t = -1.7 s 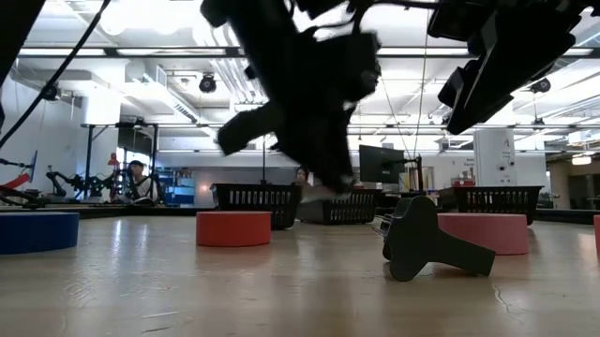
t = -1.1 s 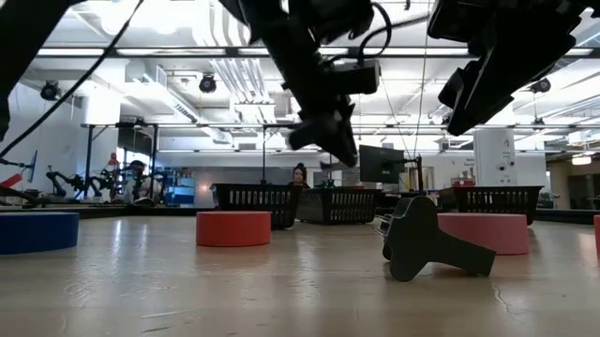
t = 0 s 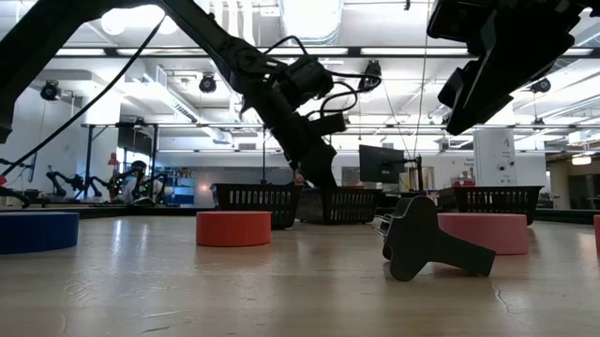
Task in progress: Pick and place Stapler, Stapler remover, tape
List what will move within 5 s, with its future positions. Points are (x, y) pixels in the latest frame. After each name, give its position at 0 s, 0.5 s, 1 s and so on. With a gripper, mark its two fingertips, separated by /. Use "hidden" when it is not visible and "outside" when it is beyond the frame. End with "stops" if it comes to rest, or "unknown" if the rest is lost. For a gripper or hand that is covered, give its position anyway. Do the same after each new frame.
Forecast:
black stapler: (430, 240) (430, 240) (430, 240) (430, 240) (429, 239) (427, 236) (412, 233) (383, 230) (388, 224) (372, 222) (363, 221)
robot's left gripper: (331, 192)/(335, 196) (324, 147)/(329, 147) (283, 111)/(283, 107) (256, 129)/(254, 125) stops
robot's right gripper: (468, 116)/(453, 133) (465, 113)/(450, 130) (444, 88)/(431, 109) (471, 126)/(452, 150) (449, 229)/(433, 230) (491, 220)/(465, 223) (464, 230)/(442, 231) (447, 235)/(429, 232) (429, 226)/(418, 221) (395, 217)/(395, 214) (387, 197)/(390, 198)

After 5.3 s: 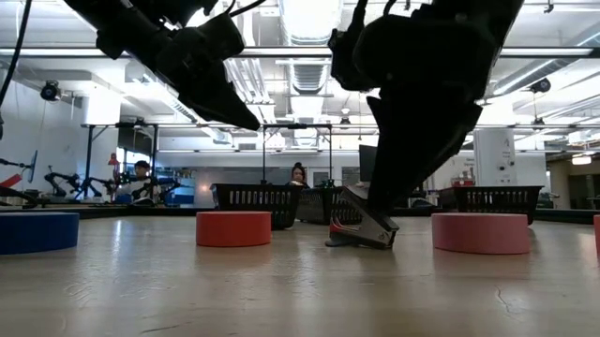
black stapler: (363, 221) (359, 220) (357, 207) (356, 178) (355, 173) (354, 190) hidden hidden hidden hidden hidden
pink tape roll: (481, 233) (481, 233) (481, 233) (481, 233) (481, 233) (481, 233) (481, 233) (481, 233) (482, 231) (489, 223) (496, 215)
robot's right gripper: (377, 210)/(383, 210) (375, 235)/(380, 231) (372, 230)/(374, 229) (360, 133)/(362, 133) (352, 179)/(355, 178) (354, 195)/(358, 192) (339, 183)/(347, 178) (353, 148)/(358, 149) (449, 190)/(447, 191) (494, 246)/(490, 240) (483, 239)/(481, 238)

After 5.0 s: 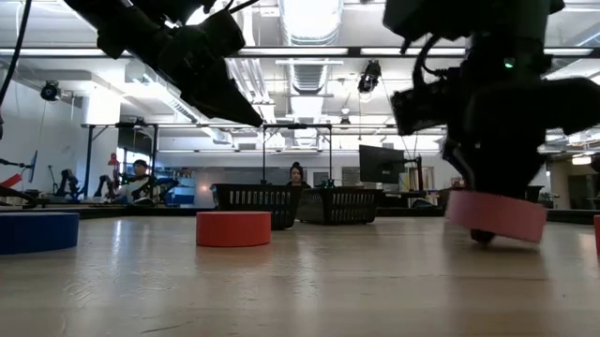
pink tape roll: (496, 215) (483, 164) (473, 158) (475, 183) hidden hidden hidden hidden hidden hidden hidden
red tape roll: (598, 237) (598, 237) (598, 237) (598, 237) (598, 237) (598, 237) (598, 237) (598, 237) (582, 223) (540, 190) (499, 157)
robot's right gripper: (483, 239)/(481, 238) (476, 174)/(474, 171) (477, 158)/(478, 156) (471, 204)/(474, 202) (473, 213)/(478, 209) (454, 200)/(461, 195) (469, 168)/(476, 167) (597, 170)/outside outside outside (587, 198)/(585, 198)

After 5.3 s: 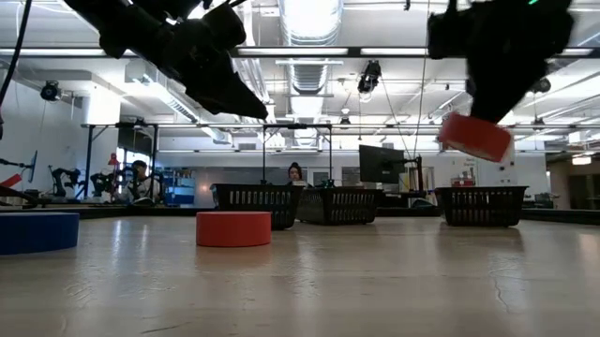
red tape roll: (474, 137) (472, 159) (470, 181) (469, 198) stops
red tape roll: (233, 228) (233, 228) (233, 228) (233, 228) (233, 228) (233, 228) (233, 228) (233, 228) (238, 224) (260, 204) (284, 153)
robot's left gripper: (267, 114)/(265, 109) (267, 114)/(266, 109) (267, 114)/(266, 108) (267, 114)/(266, 108) (266, 110)/(264, 104) (238, 84)/(223, 74) (246, 150)/(234, 146) (258, 196)/(253, 200) (255, 220)/(249, 225) (260, 216)/(258, 218) (297, 131)/(298, 134)
robot's right gripper: (470, 147)/(470, 148) (457, 150)/(459, 149) (479, 182)/(482, 178) (465, 188)/(470, 182) (452, 162)/(459, 158) (419, 129)/(424, 131) (425, 179)/(428, 176) (414, 166)/(414, 167) (402, 159)/(403, 161) (379, 141)/(381, 146) (333, 84)/(336, 95)

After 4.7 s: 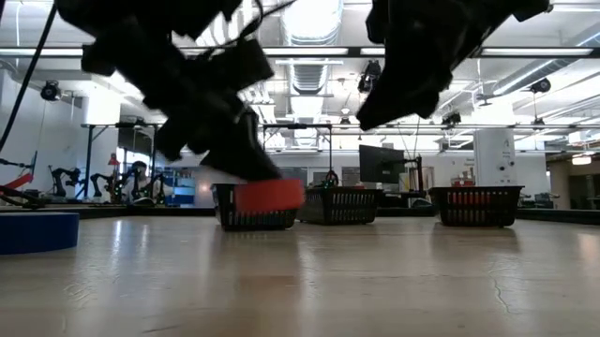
red tape roll: (269, 196) (293, 125) (302, 104) (307, 97) (312, 89) (316, 86) (322, 96) (367, 117) (415, 141) (448, 166) (481, 191)
robot's left gripper: (282, 184)/(282, 186) (292, 104)/(295, 108) (296, 90)/(299, 94) (300, 81)/(303, 84) (307, 67)/(310, 69) (307, 66)/(311, 69) (306, 68)/(312, 72) (303, 69)/(311, 76) (302, 73)/(309, 80) stops
robot's right gripper: (361, 123)/(363, 130) (316, 65)/(321, 79) (314, 75)/(322, 87) (319, 83)/(329, 98) (317, 80)/(330, 99) (318, 82)/(326, 94) (321, 87)/(328, 96) (362, 113)/(369, 119) (438, 149)/(445, 149) (459, 165)/(466, 164) (481, 186)/(487, 182)

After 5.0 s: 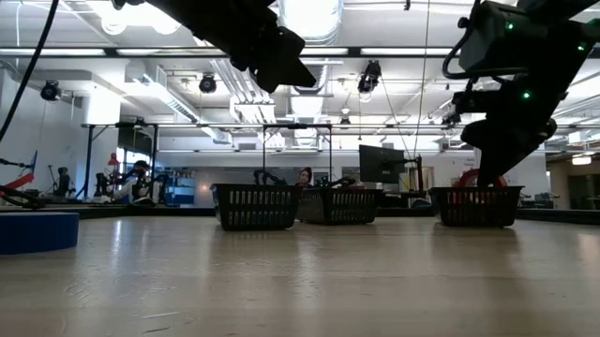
blue tape roll: (30, 233) (30, 233) (30, 233) (30, 233) (30, 233) (30, 233) (30, 233) (29, 229) (22, 230) (217, 150) (295, 98)
robot's left gripper: (302, 74)/(309, 81) (302, 74)/(309, 81) (303, 75)/(311, 81) (303, 75)/(311, 81) (303, 73)/(310, 80) (259, 133)/(253, 135) (144, 184)/(125, 183) (58, 225)/(33, 229) (59, 242)/(46, 244) (229, 144)/(227, 149) (289, 93)/(293, 95)
robot's right gripper: (481, 186)/(487, 182) (477, 186)/(484, 180) (478, 188)/(485, 180) (458, 168)/(466, 162) (437, 152)/(447, 149) (412, 141)/(421, 141) (413, 141)/(422, 142) (413, 142)/(422, 142) (410, 140)/(419, 141) (393, 127)/(404, 131) (360, 89)/(369, 103)

